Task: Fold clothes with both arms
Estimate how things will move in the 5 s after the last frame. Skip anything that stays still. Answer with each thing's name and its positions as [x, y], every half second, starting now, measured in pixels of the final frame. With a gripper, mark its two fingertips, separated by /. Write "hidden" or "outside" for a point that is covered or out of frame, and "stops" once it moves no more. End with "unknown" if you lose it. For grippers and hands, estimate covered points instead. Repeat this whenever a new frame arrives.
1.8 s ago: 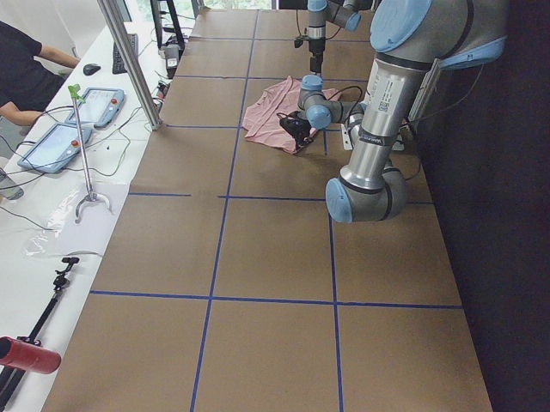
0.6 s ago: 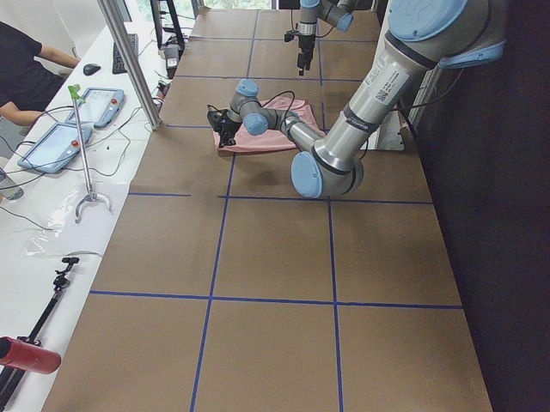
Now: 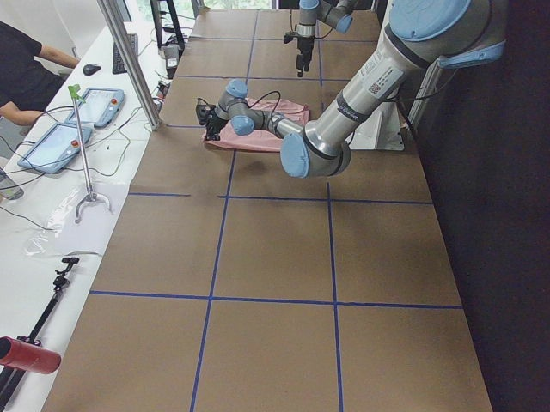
robot's left gripper: [207, 141]/[207, 140] [204, 144]/[204, 144] [203, 149]/[201, 141] [224, 145]/[219, 129] [272, 145]/[262, 131] [304, 153]/[292, 140] [309, 154]/[297, 142] [313, 156]/[301, 144] [313, 156]/[302, 146] [310, 155]/[306, 151] [311, 149]/[309, 148]

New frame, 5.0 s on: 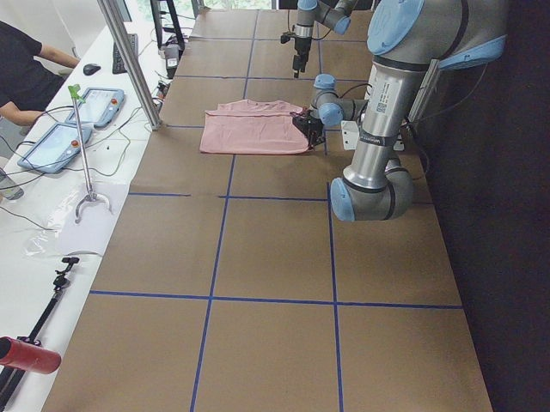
robot's right gripper: [297, 78]/[302, 73] [296, 79]/[302, 73] [297, 93]/[304, 87] [298, 106]/[308, 98] [296, 112]/[307, 104] [298, 114]/[308, 106] [299, 114]/[308, 107] [300, 114]/[306, 109] [301, 113]/[305, 110] [301, 111]/[302, 110] [302, 107]/[303, 107]

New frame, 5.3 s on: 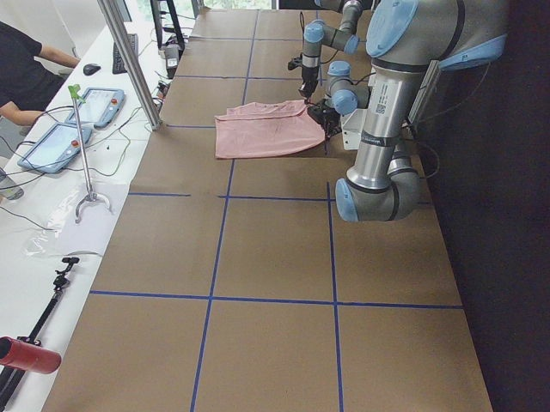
pink shirt: [268, 130] [269, 132] [269, 133] [264, 134] [256, 133] [251, 132] stops
robot's left gripper: [328, 140]/[327, 140] [337, 134]/[337, 133] [309, 131]/[309, 130] [287, 134]/[287, 133] [263, 136]/[263, 136] [228, 154]/[225, 147] [224, 158]/[217, 141] [222, 158]/[218, 139] [214, 181]/[217, 160] [204, 229]/[217, 208] [212, 281]/[231, 258]
robot's right gripper: [307, 103]/[308, 103] [316, 101]/[316, 100] [296, 101]/[296, 100] [271, 104]/[272, 104] [251, 107]/[252, 106] [220, 109]/[223, 108] [205, 101]/[216, 97] [201, 76]/[211, 71] [223, 39]/[226, 32] [261, 16]/[259, 8] [277, 8]/[275, 2]

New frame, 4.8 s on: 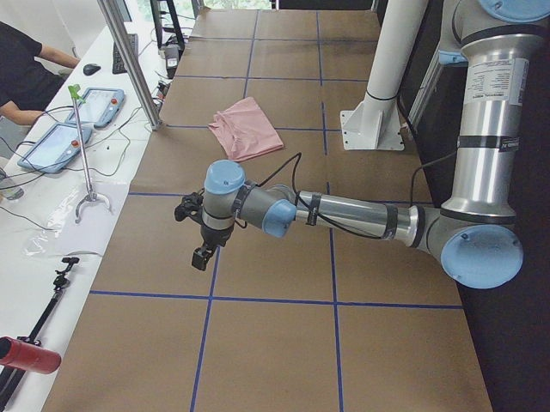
robot's left gripper: [204, 269]/[222, 247] [224, 282]/[241, 258] [224, 289]/[241, 263] [229, 296]/[245, 270] [230, 298]/[244, 271] [230, 297]/[243, 270] [235, 300]/[246, 271] [241, 302]/[250, 273] stops

